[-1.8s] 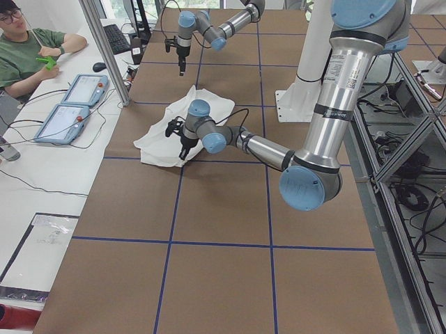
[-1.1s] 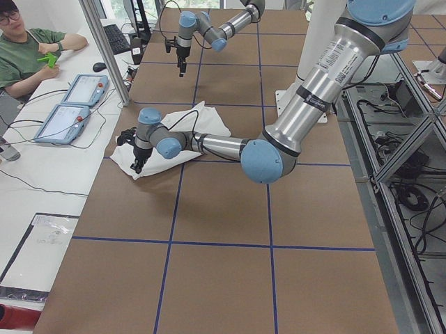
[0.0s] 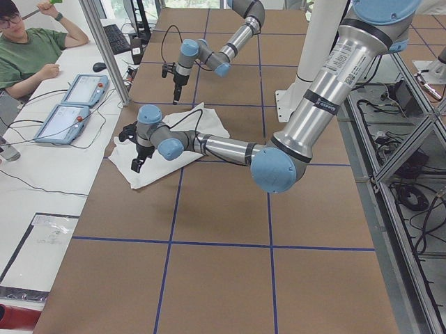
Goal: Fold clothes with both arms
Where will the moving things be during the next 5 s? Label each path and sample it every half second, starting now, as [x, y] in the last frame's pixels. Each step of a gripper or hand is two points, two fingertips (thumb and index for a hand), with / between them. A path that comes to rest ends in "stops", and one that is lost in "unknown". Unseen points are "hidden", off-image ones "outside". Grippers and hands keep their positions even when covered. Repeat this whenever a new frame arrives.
white shirt: [167, 145] [167, 145] [167, 145] [167, 145] [167, 145] [167, 145] [170, 141] [175, 135] [183, 126] [198, 111] [202, 111]
hand on the right: [42, 9]/[38, 6] [39, 12]/[35, 8] [37, 15]/[33, 10] stops
robot's right gripper: [175, 104]/[175, 95] [178, 115]/[178, 106] [180, 117]/[179, 109] [181, 118]/[180, 111] [181, 117]/[180, 113] [181, 117]/[181, 114] [181, 116]/[181, 116] [182, 108]/[182, 108] [192, 94]/[192, 94] [214, 87]/[214, 87] [226, 89]/[226, 89]

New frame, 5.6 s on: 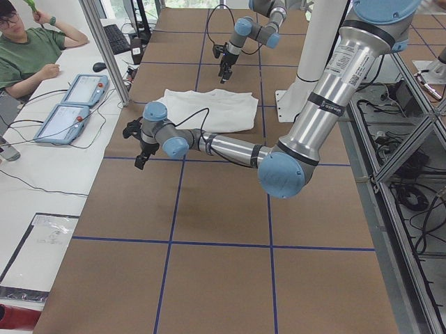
robot's left gripper: [141, 168]/[152, 155] [141, 167]/[152, 154] [141, 168]/[152, 154] [141, 168]/[153, 154] [141, 168]/[153, 154] [141, 168]/[153, 154] [141, 168]/[153, 154] [142, 167]/[152, 153] [146, 164]/[156, 150] [175, 149]/[182, 133] [224, 131]/[224, 115]
robot's right gripper: [222, 84]/[220, 78] [216, 95]/[213, 85] [222, 100]/[218, 91] [225, 102]/[222, 94] [227, 103]/[224, 97] [226, 101]/[226, 100] [226, 94]/[226, 94] [228, 86]/[228, 86] [227, 87]/[225, 81] [228, 84]/[227, 78] [230, 80]/[230, 76]

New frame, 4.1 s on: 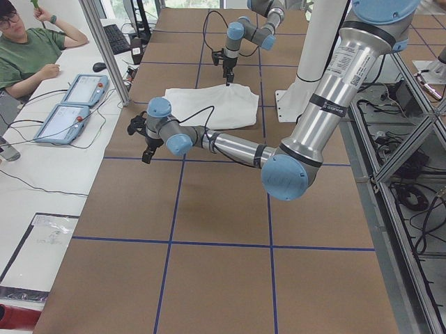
hand on the left: [54, 65]/[59, 67] [54, 65]/[59, 67] [54, 65]/[59, 67] [54, 65]/[59, 67] [54, 65]/[59, 67] [54, 65]/[59, 67] [54, 65]/[59, 67] [54, 65]/[59, 67] [54, 65]/[59, 67] [45, 55]/[50, 59] outside
robot's left gripper: [148, 163]/[158, 148] [187, 144]/[192, 128] [229, 130]/[229, 114] [245, 125]/[243, 110] [248, 127]/[246, 113] [249, 124]/[248, 117] [249, 120]/[248, 120] stops
robot's right gripper: [227, 86]/[225, 80] [229, 83]/[228, 77] [230, 80]/[230, 76] [230, 80]/[230, 76] [231, 81]/[230, 76] [231, 81]/[230, 76] [232, 82]/[234, 76] [240, 88]/[247, 82] [247, 94]/[255, 88] [247, 100]/[255, 94] [247, 101]/[255, 96]

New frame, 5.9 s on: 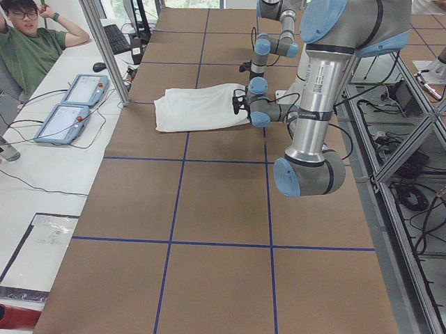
white shirt: [206, 108] [206, 108] [206, 108] [212, 108] [218, 107] [220, 108] [216, 110] [212, 111] [210, 111] stops
green-handled reacher stick: [44, 13] [41, 13] [39, 14] [36, 15] [32, 17] [31, 18] [33, 20] [30, 22] stops
hand on the right: [42, 12]/[40, 7] [39, 13]/[35, 7] [36, 14]/[30, 8] [34, 13]/[28, 6] [32, 11]/[26, 5] [31, 11]/[25, 4] [32, 12]/[26, 6] [31, 13]/[25, 10] stops
robot's left gripper: [249, 118]/[249, 118] [249, 118]/[249, 117] [249, 117]/[249, 117] [256, 106]/[256, 105] [266, 90]/[266, 89] [250, 88]/[250, 87] [221, 100]/[221, 100] [204, 113]/[204, 113] [194, 119]/[194, 118] [189, 123]/[191, 115] [188, 127]/[192, 114]
robot's right gripper: [249, 100]/[255, 97] [250, 99]/[254, 97] [251, 97]/[252, 97] [256, 86]/[256, 86] [264, 68]/[264, 68] [249, 67]/[249, 67] [228, 73]/[228, 73] [207, 87]/[208, 87] [198, 90]/[199, 90] [194, 92]/[198, 86] [195, 98]/[201, 88]

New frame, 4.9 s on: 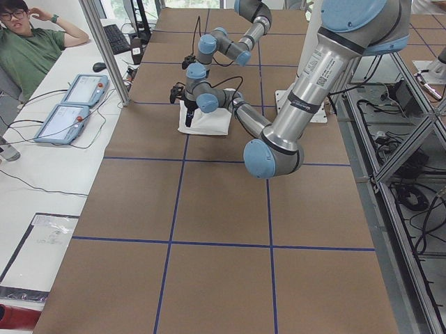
robot's left gripper: [188, 127]/[192, 113] [190, 128]/[193, 115] [192, 129]/[195, 116] [197, 134]/[201, 122] [188, 135]/[191, 123] [170, 134]/[172, 122] [165, 133]/[169, 120] [162, 134]/[170, 122] [160, 155]/[173, 142] [165, 197]/[180, 179] [184, 225]/[195, 203]
robot's right gripper: [195, 96]/[201, 87] [193, 100]/[199, 90] [194, 101]/[199, 91] [185, 92]/[190, 81] [184, 86]/[188, 76] [184, 85]/[189, 75] [186, 80]/[189, 70] [189, 54]/[189, 45] [197, 29]/[194, 21] [212, 11]/[208, 5] [229, 4]/outside

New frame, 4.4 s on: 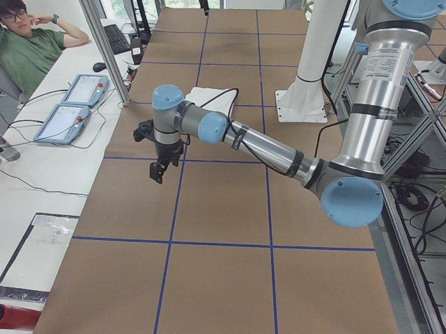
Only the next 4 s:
hand on the right: [35, 22]/[29, 17] [35, 23]/[29, 18] [36, 23]/[30, 18] [36, 23]/[30, 18] [36, 23]/[30, 18] [36, 23]/[30, 18] [36, 22]/[29, 17] [37, 19]/[30, 14] [38, 14]/[31, 10]
robot's left gripper: [161, 186]/[176, 170] [181, 220]/[193, 199] [199, 237]/[208, 213] [217, 238]/[223, 214] stops
robot's right gripper: [208, 15]/[204, 9] [225, 5]/outside [235, 5]/outside stops

